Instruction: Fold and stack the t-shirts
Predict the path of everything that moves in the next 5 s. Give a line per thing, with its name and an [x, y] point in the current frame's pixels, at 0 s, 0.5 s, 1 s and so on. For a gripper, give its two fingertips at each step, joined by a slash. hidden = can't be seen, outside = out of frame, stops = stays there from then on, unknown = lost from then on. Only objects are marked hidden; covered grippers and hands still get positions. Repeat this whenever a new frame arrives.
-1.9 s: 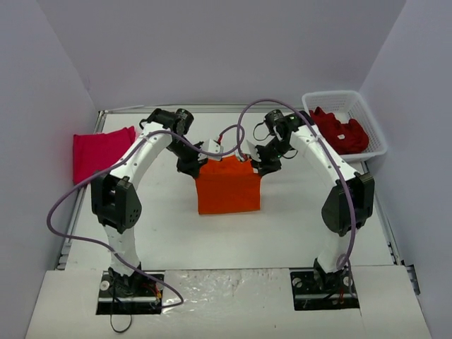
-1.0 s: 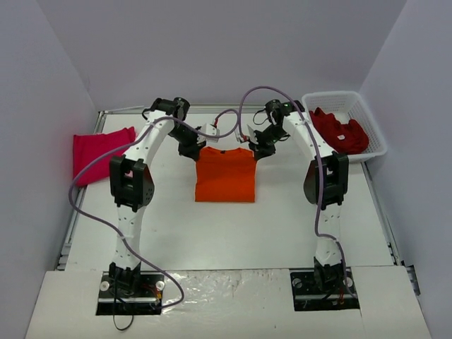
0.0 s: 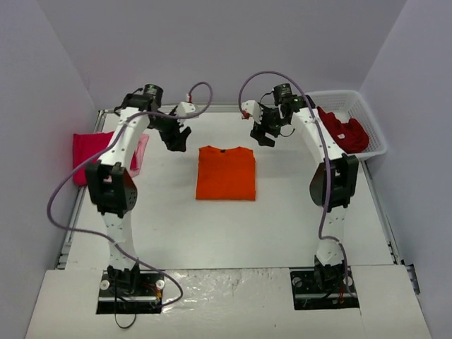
orange t-shirt: [226, 174] [226, 174] [226, 174] [226, 174] [232, 171] [237, 170] stops
robot's left gripper: [181, 139]/[186, 150] [165, 169]/[176, 174] [152, 171]/[164, 173] [152, 169]/[164, 171] [152, 166]/[164, 168] stops
robot's right gripper: [258, 145]/[261, 129] [255, 173]/[257, 166] [230, 184]/[230, 184] [231, 191]/[231, 191] [244, 183]/[244, 183] [239, 183]/[240, 179] [231, 183]/[235, 165] [224, 203]/[225, 186] [219, 206]/[220, 190] [220, 199]/[221, 188] [222, 193]/[223, 188]

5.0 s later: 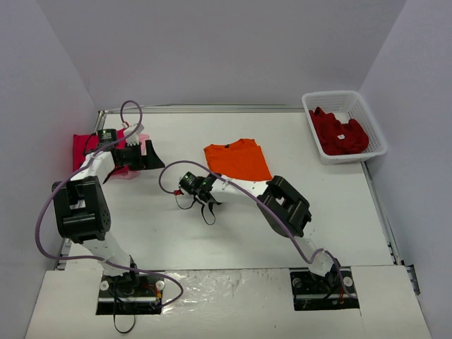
orange t-shirt: [238, 168] [238, 168] [234, 168] [233, 168] [235, 168] [234, 168] [232, 169] [231, 170] stops
robot's left gripper: [152, 168]/[165, 167] [153, 169]/[166, 166] [176, 173]/[187, 165] [197, 173]/[207, 161] [205, 177]/[215, 165] [206, 174]/[216, 162] [206, 172]/[216, 159] [206, 173]/[215, 160] [207, 172]/[215, 160] [211, 166]/[212, 164] [211, 166]/[212, 166]
robot's right gripper: [222, 193]/[223, 188] [221, 190]/[221, 190] [217, 182]/[217, 182] [215, 179]/[215, 179] [218, 181]/[218, 181] [217, 179]/[217, 179] [214, 183]/[214, 183] [212, 183]/[212, 183] stops

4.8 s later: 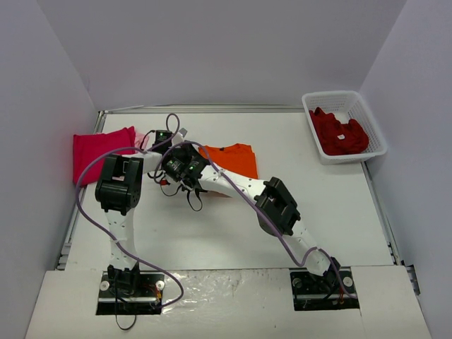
orange t-shirt: [228, 171] [229, 173] [230, 175] [225, 176] [187, 166] [173, 166] [170, 168] [170, 169] [172, 167] [159, 166] [147, 160]
robot's left gripper: [212, 165]/[212, 165] [211, 170]/[212, 170] [213, 177]/[213, 177] [207, 176]/[207, 175] [175, 155]/[175, 155] [158, 159]/[159, 159] [150, 160]/[151, 160] [152, 166]/[152, 166] [154, 154]/[154, 155] [142, 150]/[142, 150] [134, 139]/[135, 139]
robot's right gripper: [210, 183]/[210, 182] [207, 195]/[209, 177] [209, 190]/[211, 166] [264, 177]/[271, 156] [275, 189]/[285, 173] [274, 193]/[283, 178] [273, 194]/[282, 179] [271, 196]/[280, 181] [271, 199]/[279, 184] [270, 201]/[278, 186] [270, 203]/[278, 188]

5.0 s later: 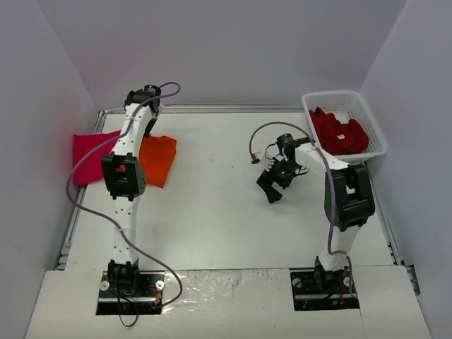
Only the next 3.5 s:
orange t-shirt: [148, 160] [135, 154] [123, 148] [113, 145] [108, 146] [107, 148] stops
robot's left gripper: [134, 140]/[135, 140] [133, 131]/[133, 131] [112, 124]/[112, 124] [96, 120]/[96, 120] [89, 125]/[90, 125] [92, 128]/[92, 128] [75, 130]/[98, 137] [78, 132]/[105, 136]

